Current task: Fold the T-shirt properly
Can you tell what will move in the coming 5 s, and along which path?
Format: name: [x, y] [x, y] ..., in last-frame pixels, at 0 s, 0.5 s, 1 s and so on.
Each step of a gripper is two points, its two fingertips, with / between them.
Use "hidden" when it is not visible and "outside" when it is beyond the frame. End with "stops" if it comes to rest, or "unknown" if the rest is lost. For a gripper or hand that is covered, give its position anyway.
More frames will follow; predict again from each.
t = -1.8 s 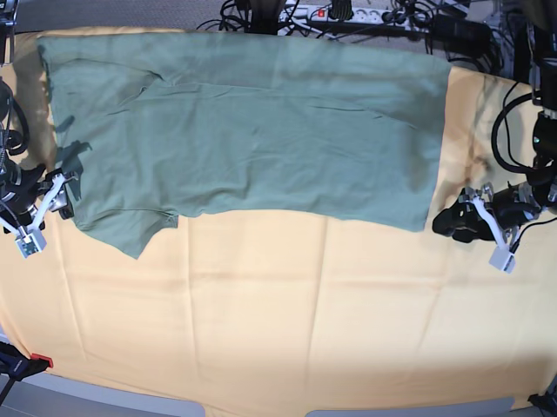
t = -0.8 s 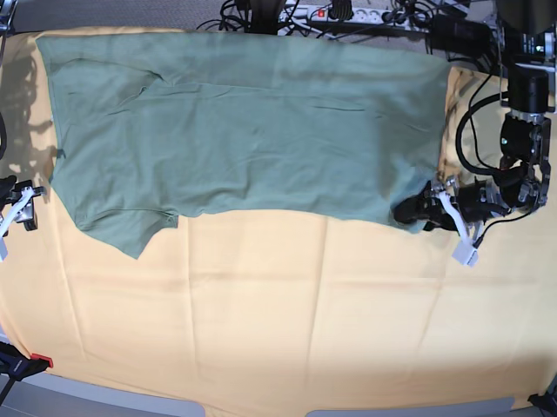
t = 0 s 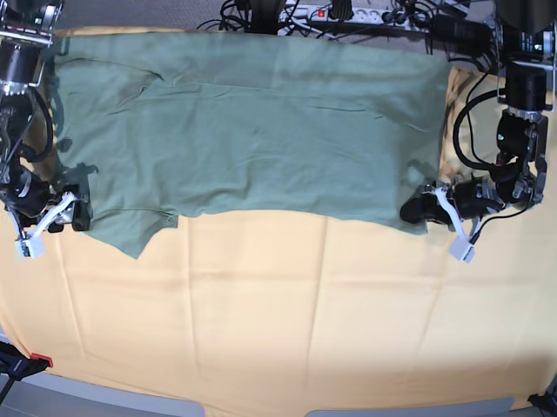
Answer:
green T-shirt: [241, 130] [241, 130] [241, 135] [242, 162] [240, 181] [238, 183] [237, 173] [235, 159] [234, 152] stops
robot's left gripper: [407, 219]/[406, 219] [407, 219]/[406, 219] [407, 220]/[406, 220] [417, 268]/[416, 268] [397, 285]/[396, 284] [381, 256]/[380, 256] [394, 238]/[394, 237] [407, 225]/[406, 224] [416, 223]/[415, 222] [418, 202]/[413, 196] [422, 204]/[410, 192]
robot's right gripper: [85, 234]/[61, 235] [98, 232]/[81, 229] [83, 240]/[81, 240] [72, 246]/[70, 246] [70, 274]/[67, 273] [84, 247]/[82, 247] [84, 221]/[81, 222] [74, 216]/[72, 217] [68, 213]/[66, 214] [73, 207]/[63, 210] [83, 240]/[61, 244]

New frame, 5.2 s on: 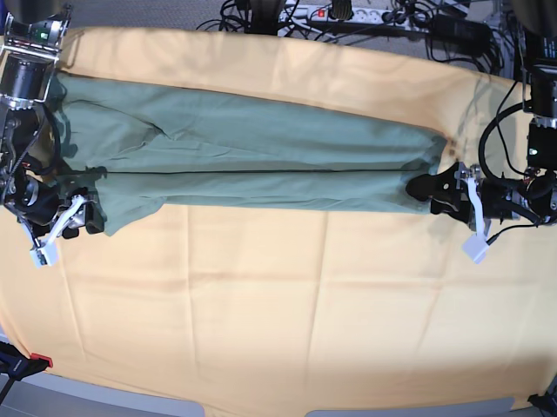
robot's right gripper: [100, 237]/[77, 241] [120, 223]/[100, 225] [118, 222]/[116, 222] [105, 223]/[104, 223] [113, 198]/[107, 201] [120, 185]/[119, 186] [107, 174]/[98, 180] [108, 158]/[100, 164] [95, 173]/[87, 179] [87, 207]/[78, 212] [66, 211]/[66, 211]

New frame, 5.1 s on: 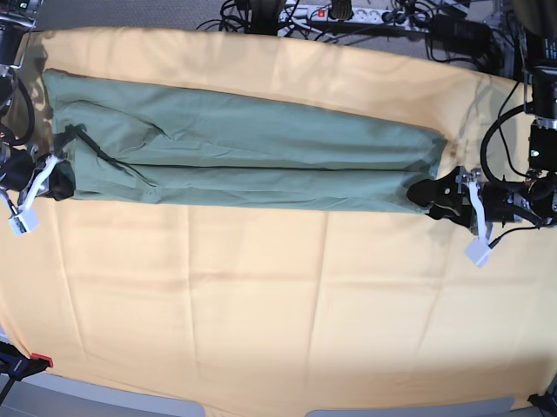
robot's left gripper: [423, 210]/[411, 198] [423, 210]/[411, 198] [423, 210]/[411, 198] [427, 216]/[415, 204] [480, 220]/[466, 214] [475, 197]/[460, 194] [441, 188]/[427, 186] [419, 184]/[406, 182] [409, 181]/[407, 181] [402, 180]/[401, 179] [399, 201]/[398, 200]
robot's right gripper: [70, 202]/[70, 202] [95, 191]/[94, 191] [131, 162]/[130, 163] [109, 169]/[108, 170] [97, 159]/[96, 159] [100, 162]/[99, 162] stops

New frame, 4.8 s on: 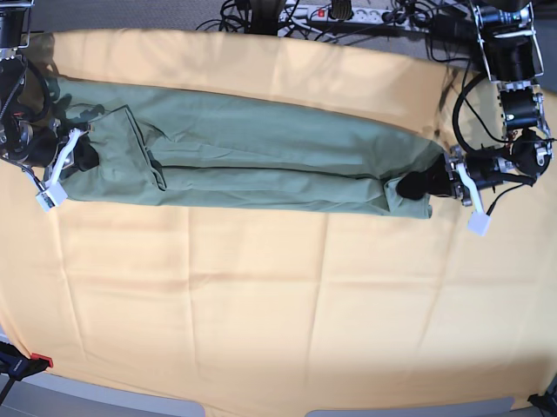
green T-shirt: [236, 151] [218, 150] [200, 150] [189, 150] stops
robot's left gripper: [403, 193]/[402, 192] [364, 182]/[362, 181] [293, 181]/[292, 180] [252, 184]/[242, 170] [241, 183]/[230, 167] [285, 207]/[285, 207] [328, 214]/[328, 214] [388, 216]/[388, 216] [391, 213]/[391, 213] stops
robot's right gripper: [101, 162]/[100, 162] [108, 162]/[108, 163] [109, 162]/[108, 163] [109, 162]/[108, 163] [109, 162]/[108, 163] [110, 165]/[109, 165] [82, 215]/[81, 216] [48, 175]/[27, 172] [76, 161]/[57, 157] [87, 151]/[75, 148] [109, 142]/[104, 142]

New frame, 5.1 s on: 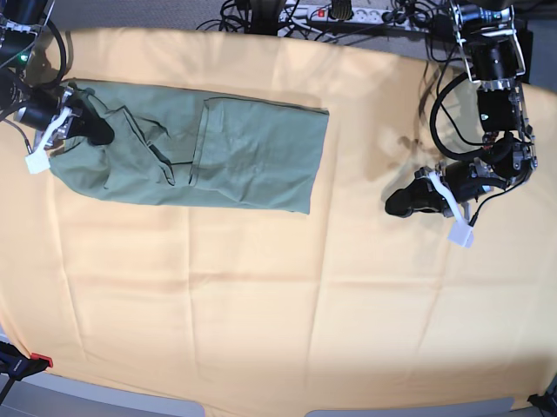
green T-shirt: [187, 149] [175, 155] [160, 160] [146, 165] [160, 169] [179, 171] [185, 172] [189, 172] stops
robot's right gripper: [107, 143]/[106, 143] [89, 165]/[87, 165] [41, 182]/[39, 182] [68, 186]/[66, 186] [116, 191]/[114, 192] [173, 183]/[172, 185] [196, 182]/[194, 185] [207, 178]/[190, 206] [206, 174]/[191, 199] [160, 192]/[148, 208] [152, 137]/[135, 160]

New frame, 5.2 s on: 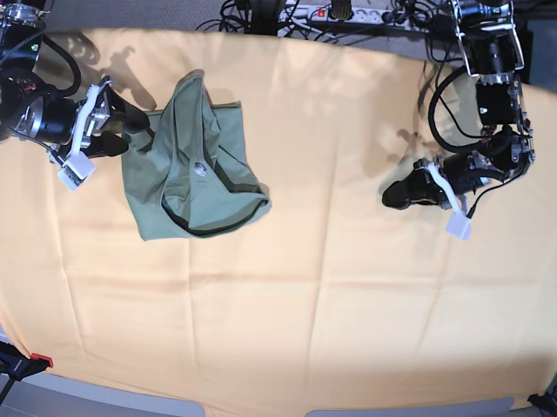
robot's left gripper: [389, 204]/[388, 204] [389, 204]/[388, 204] [397, 205]/[397, 205] [398, 205]/[398, 205] [402, 206]/[401, 205] [409, 208]/[409, 207] [385, 194]/[385, 194] [296, 164]/[293, 136] [230, 195]/[232, 169] [197, 170]/[205, 145] [210, 190]/[221, 150]
robot's right gripper: [147, 131]/[127, 152] [155, 132]/[142, 144] [147, 131]/[126, 150] [146, 145]/[133, 156] [135, 141]/[133, 142] [120, 141]/[118, 143] [133, 137]/[106, 156] [133, 138]/[106, 157] [133, 140]/[105, 159] stops

